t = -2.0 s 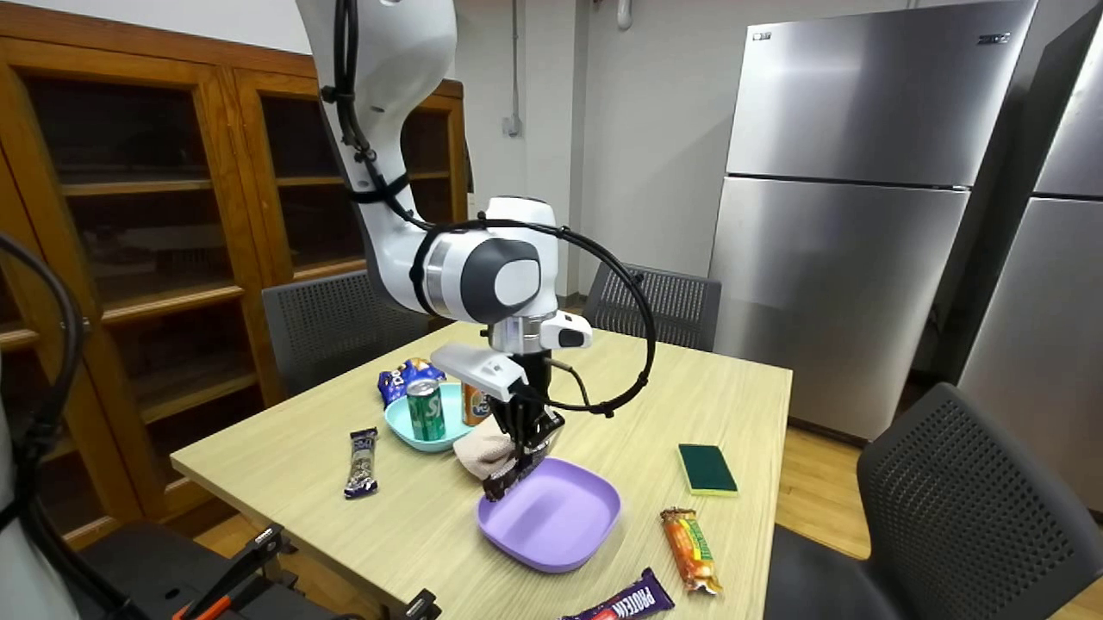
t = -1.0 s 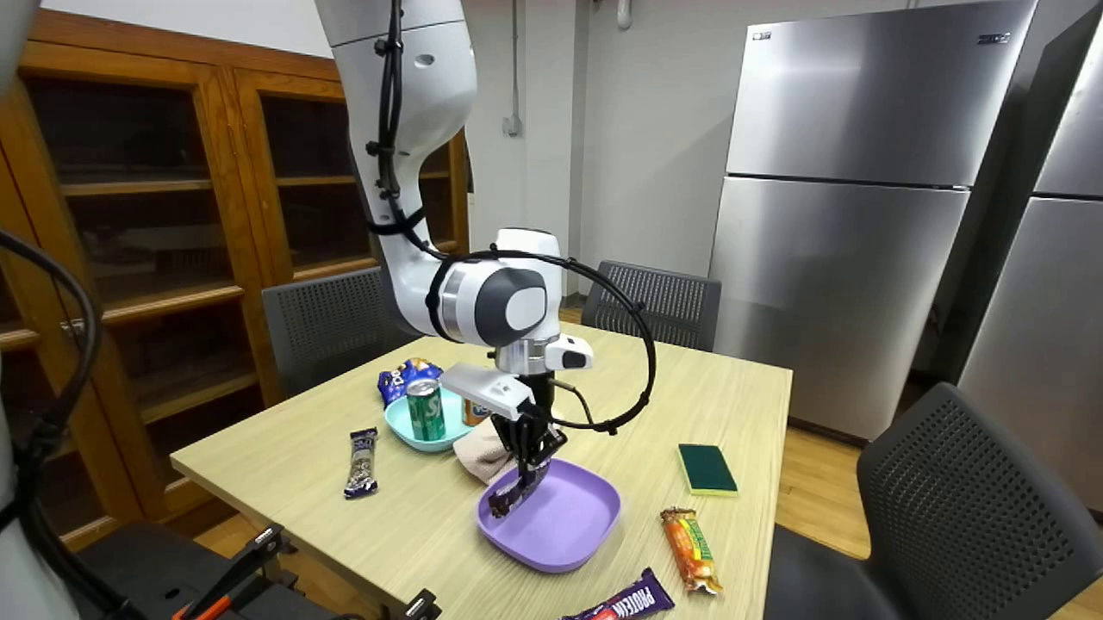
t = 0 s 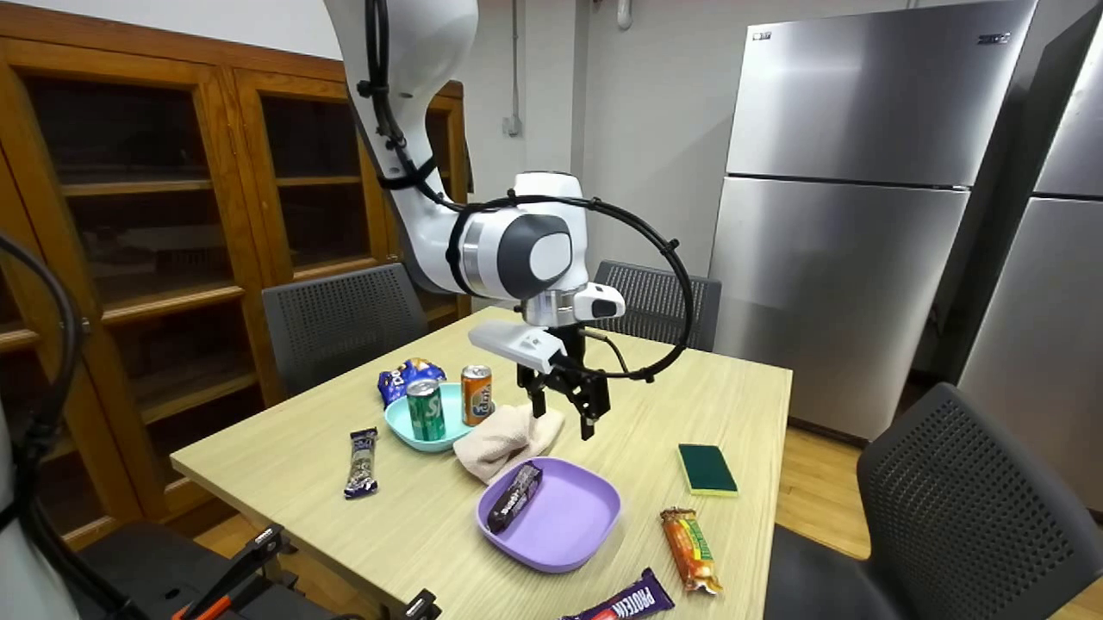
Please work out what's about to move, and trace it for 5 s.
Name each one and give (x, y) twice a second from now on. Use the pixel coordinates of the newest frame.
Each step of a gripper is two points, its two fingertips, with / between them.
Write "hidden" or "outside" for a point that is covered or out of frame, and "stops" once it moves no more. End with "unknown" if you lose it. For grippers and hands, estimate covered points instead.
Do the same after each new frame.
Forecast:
orange wrapped granola bar: (689, 549) (689, 549) (689, 549) (689, 549) (689, 549) (689, 549) (689, 549) (689, 549) (695, 551) (708, 549) (718, 530)
gripper: (587, 436)/(540, 418) (625, 447)/(570, 432) (669, 455)/(604, 447) (676, 457)/(611, 451) (683, 462)/(618, 458) (707, 496)/(640, 494) (718, 511)/(653, 516) (719, 531)/(657, 537) (714, 543)/(675, 547) (719, 546)/(690, 550) (731, 529)/(700, 531)

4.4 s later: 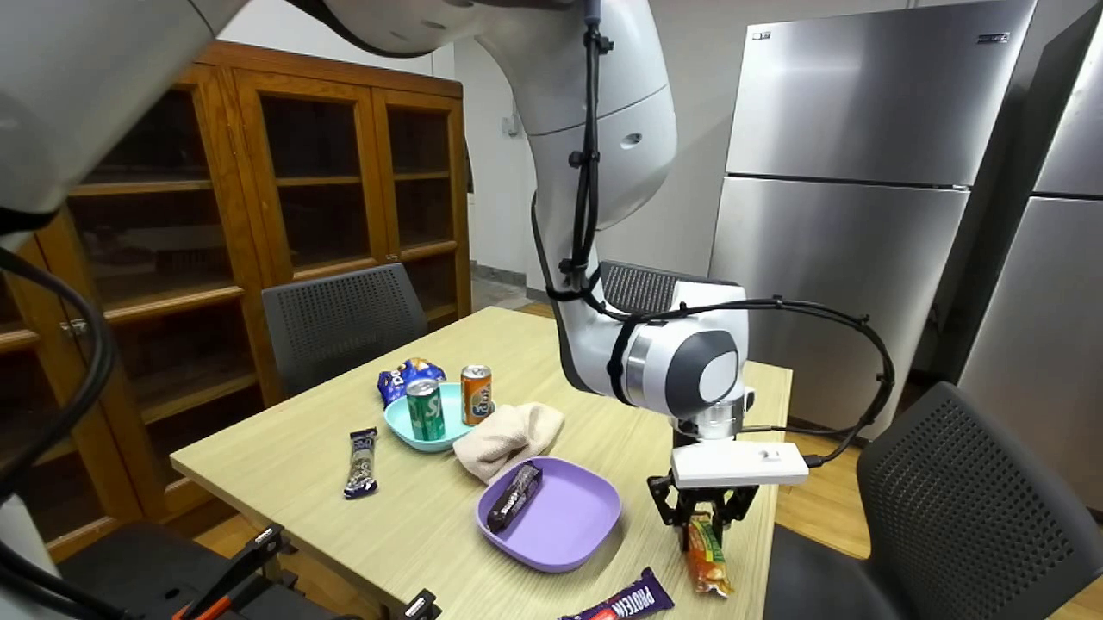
orange wrapped granola bar: (705, 553) (721, 535) (695, 507) (653, 488) (614, 482) (593, 487) (584, 498) (577, 506) stops
gripper: (714, 546)/(685, 549) (735, 535)/(704, 537) (707, 503)/(678, 509) (662, 479)/(637, 490) (609, 467)/(586, 479) (590, 469)/(570, 482) (583, 476)/(564, 490) (587, 473)/(555, 496) (610, 457)/(560, 480) (663, 469)/(598, 479) (659, 513)/(589, 504)

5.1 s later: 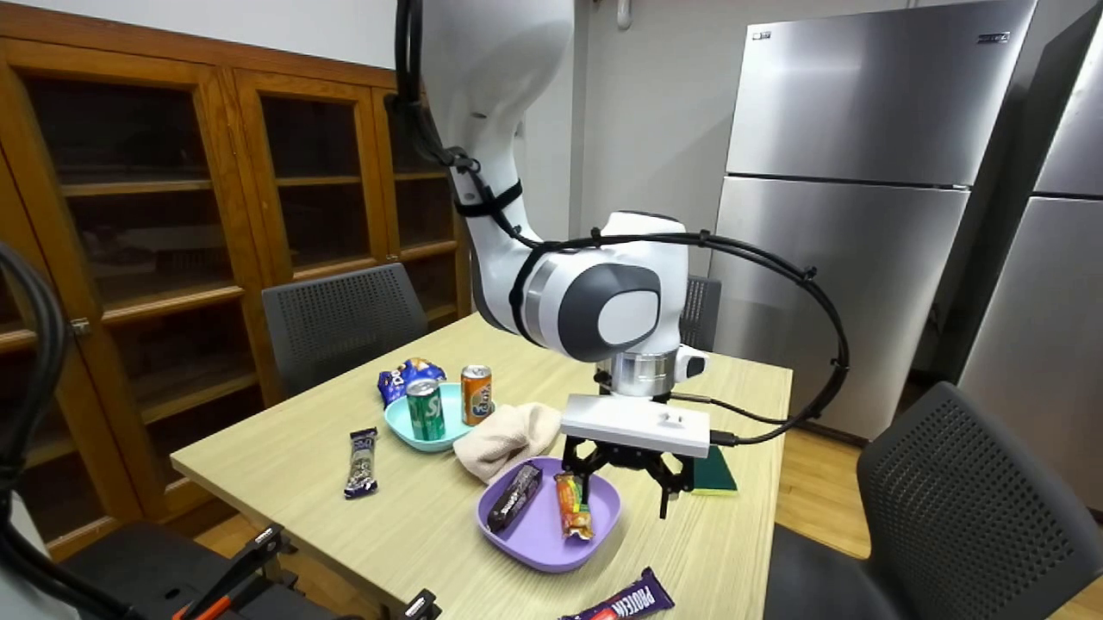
purple protein bar: (620, 604) (620, 604) (620, 604) (620, 604) (620, 604) (620, 604) (620, 604) (620, 606) (631, 590) (645, 570) (608, 530)
gripper: (660, 514)/(589, 504) (660, 514)/(589, 504) (659, 516)/(588, 505) (664, 573)/(593, 542) (651, 606)/(591, 559) outside/(600, 569) outside/(606, 583) (634, 617)/(622, 604) (644, 616)/(636, 608) (664, 568)/(654, 564) (623, 521)/(614, 520)

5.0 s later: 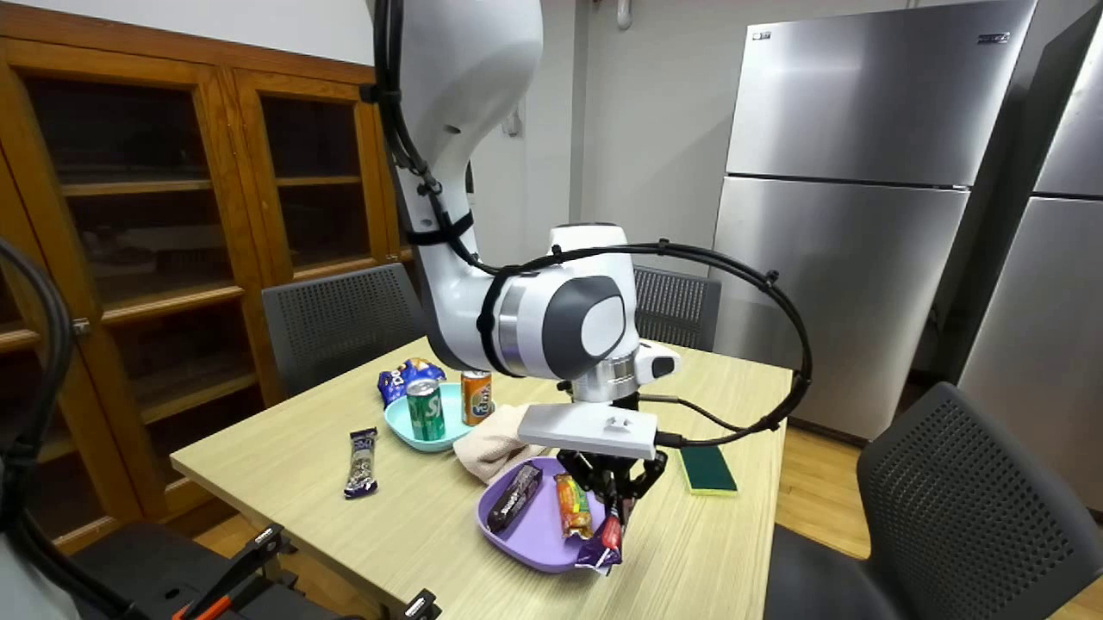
purple protein bar: (608, 530) (553, 501) (519, 494) (528, 506) (536, 510) stops
gripper: (623, 521)/(614, 520) (563, 495)/(555, 495) (526, 487)/(518, 487) (535, 496)/(527, 496) (555, 494)/(524, 493) (611, 492)/(546, 489) (616, 492)/(549, 491) (616, 493)/(549, 491) (616, 493)/(549, 491) (604, 484)/(538, 483) (545, 464)/(482, 468)

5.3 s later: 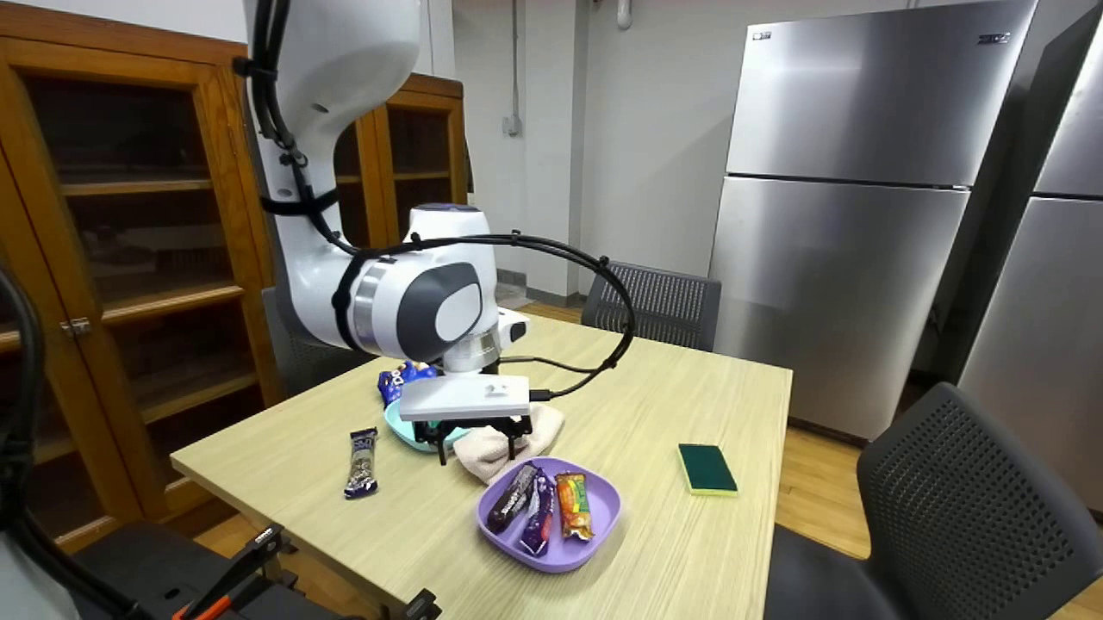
gripper: (510, 454)/(448, 462) (450, 436)/(389, 448) (413, 422)/(352, 437) (395, 418)/(335, 435) (390, 430)/(332, 447) (392, 431)/(335, 448) (392, 431)/(335, 448) (391, 432)/(333, 450) (388, 434)/(332, 452) (382, 443)/(328, 461) (380, 452)/(325, 470)

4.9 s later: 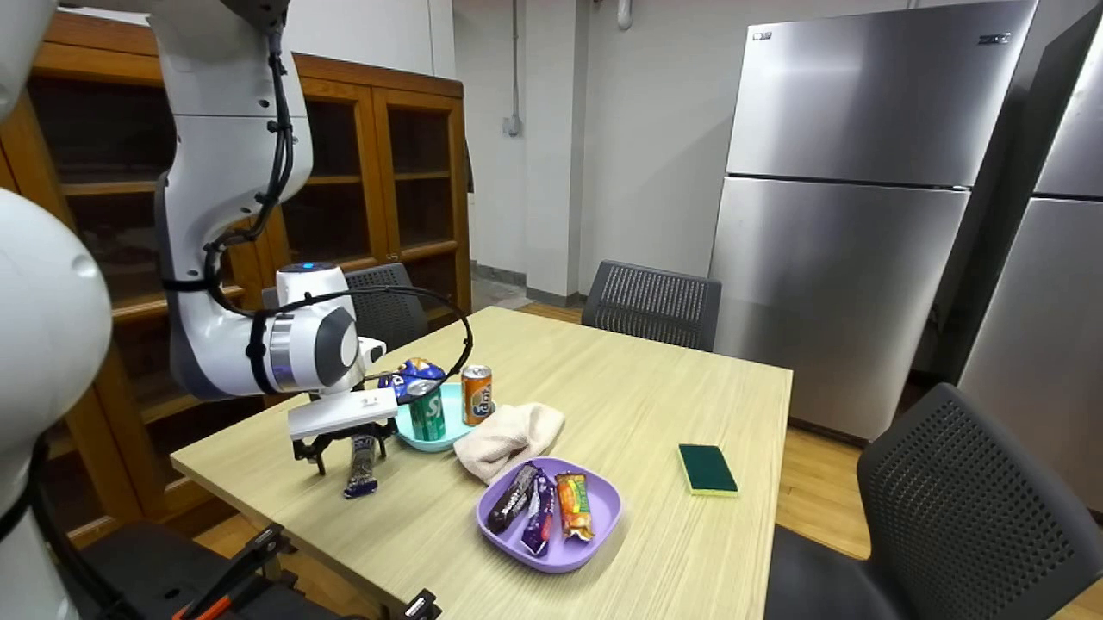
nut bar with dark blue wrapper ends: (362, 463) (362, 463) (361, 463) (357, 460) (352, 455) (346, 449) (340, 443) (359, 449) (409, 464) (465, 468) (496, 467)
gripper: (380, 452)/(326, 470) (381, 451)/(326, 469) (383, 452)/(332, 469) (364, 459)/(344, 466) (373, 452)/(362, 456) (360, 447)/(349, 451) (344, 440)/(332, 443) (364, 446)/(351, 450) (415, 462)/(403, 464) (477, 465)/(465, 465) (528, 466)/(516, 464)

